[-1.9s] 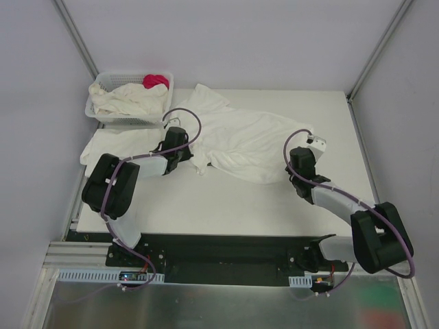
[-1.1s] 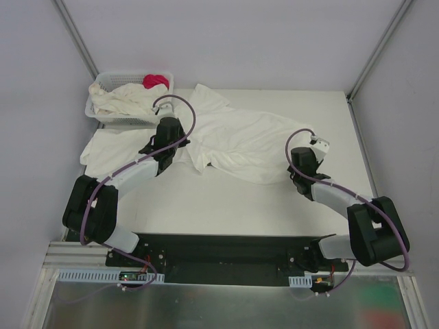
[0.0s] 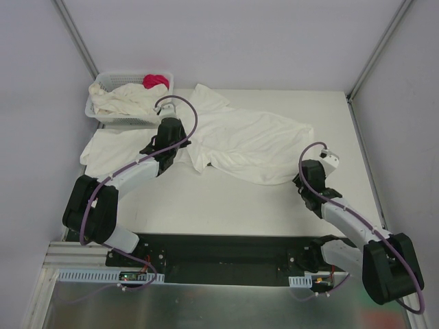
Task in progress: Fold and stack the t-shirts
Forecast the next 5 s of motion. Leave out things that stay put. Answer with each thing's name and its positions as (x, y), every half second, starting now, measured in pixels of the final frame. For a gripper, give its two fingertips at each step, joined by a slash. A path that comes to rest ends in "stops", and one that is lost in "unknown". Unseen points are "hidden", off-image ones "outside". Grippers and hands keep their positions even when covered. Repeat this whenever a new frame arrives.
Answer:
robot's left gripper: (184, 134)/(184, 134) (183, 134)/(184, 134) (182, 133)/(182, 133) (179, 129)/(180, 129) (178, 128)/(178, 128) stops
robot's right gripper: (300, 175)/(306, 178) (298, 170)/(303, 173) (300, 169)/(306, 172) (295, 158)/(301, 161) (302, 147)/(307, 151) (300, 170)/(305, 173) (298, 173)/(304, 176) (296, 167)/(302, 170) (297, 167)/(302, 169) stops

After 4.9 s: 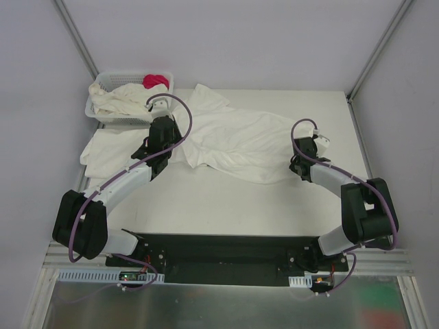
white t-shirt: (236, 138) (234, 136) (234, 143) (235, 150) (237, 155) (238, 158) stops
robot's left gripper: (175, 127)/(176, 127) (171, 125)/(172, 125) (160, 142)/(161, 142) (158, 169)/(158, 169) (156, 175)/(156, 175) (154, 172)/(155, 172) (156, 169)/(157, 168) (163, 165)/(164, 165) (166, 153)/(167, 153) (171, 143)/(172, 143) (174, 139)/(175, 139)
robot's right gripper: (299, 168)/(299, 168) (311, 157)/(311, 157) (316, 164)/(316, 164) (325, 183)/(325, 183) (346, 187)/(346, 187) (344, 187)/(344, 187) (336, 190)/(336, 190) (336, 186)/(336, 186) (335, 182)/(335, 182) (335, 175)/(335, 175) (332, 176)/(332, 176)

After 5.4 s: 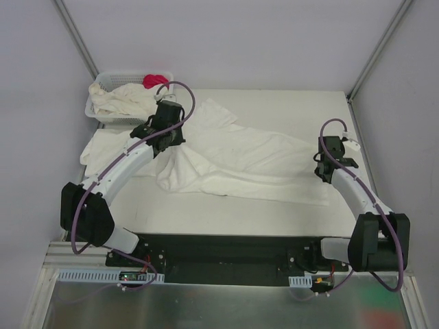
robot's left gripper: (176, 138)/(177, 138) (178, 140)/(179, 139) (177, 134)/(178, 134) (172, 140)/(193, 139) (177, 131)/(200, 129) (167, 153)/(191, 151) (161, 161)/(184, 158) (160, 162)/(183, 159) (158, 161)/(181, 157) stops
robot's right gripper: (328, 176)/(328, 176) (325, 172)/(327, 173) (327, 164)/(329, 165) (325, 156)/(328, 158) (309, 157)/(312, 159) (237, 162)/(241, 162) (209, 177)/(216, 175) (200, 175)/(207, 173) (200, 174)/(207, 172) (204, 172)/(211, 171) (209, 164)/(211, 164)

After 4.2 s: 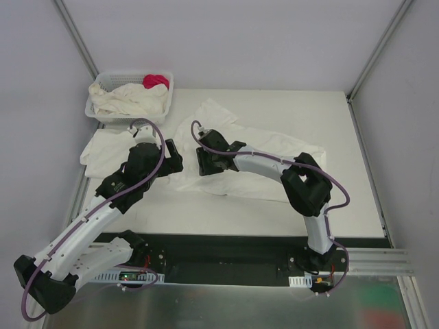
robot's right gripper: (201, 174)/(209, 172) (206, 169)/(210, 169) (211, 160)/(214, 159) (209, 159)/(216, 158) (206, 162)/(213, 162) (204, 159)/(211, 158) (202, 160)/(209, 159) (201, 166)/(208, 166) (202, 167)/(209, 166) (204, 166)/(204, 166) (209, 162)/(209, 162)

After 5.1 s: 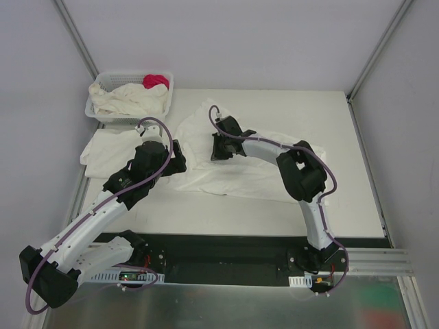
white t-shirt: (238, 160) (238, 160) (238, 160) (238, 160) (238, 160) (239, 159) (240, 158) (244, 155) (248, 153) stops
robot's right gripper: (212, 159)/(212, 159) (216, 154)/(217, 154) (204, 162)/(209, 162) (203, 163)/(208, 163) (201, 165)/(207, 165) (206, 165)/(206, 165) (215, 157)/(215, 157) (221, 148)/(221, 148) (216, 152)/(216, 152) (215, 152)/(217, 152) (215, 148)/(215, 148)

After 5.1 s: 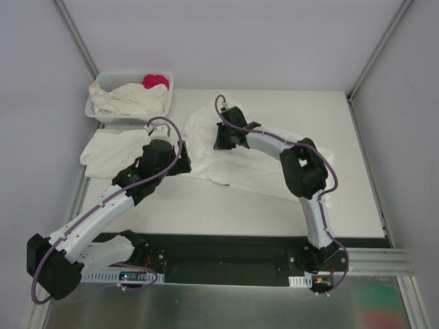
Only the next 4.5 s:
robot's left gripper: (166, 162)/(189, 160) (166, 161)/(188, 160) (166, 161)/(188, 160) (166, 161)/(189, 160) (166, 161)/(188, 160) (166, 161)/(188, 160) (166, 162)/(189, 160) (167, 163)/(189, 161) (174, 155)/(196, 155) (191, 153)/(211, 153)
robot's right gripper: (216, 148)/(216, 148) (218, 146)/(220, 146) (216, 147)/(219, 147) (213, 149)/(215, 149) (214, 151)/(215, 151) (218, 148)/(218, 148) (233, 142)/(233, 142) (235, 141)/(238, 141) (258, 130)/(262, 131) (294, 101)/(298, 102)

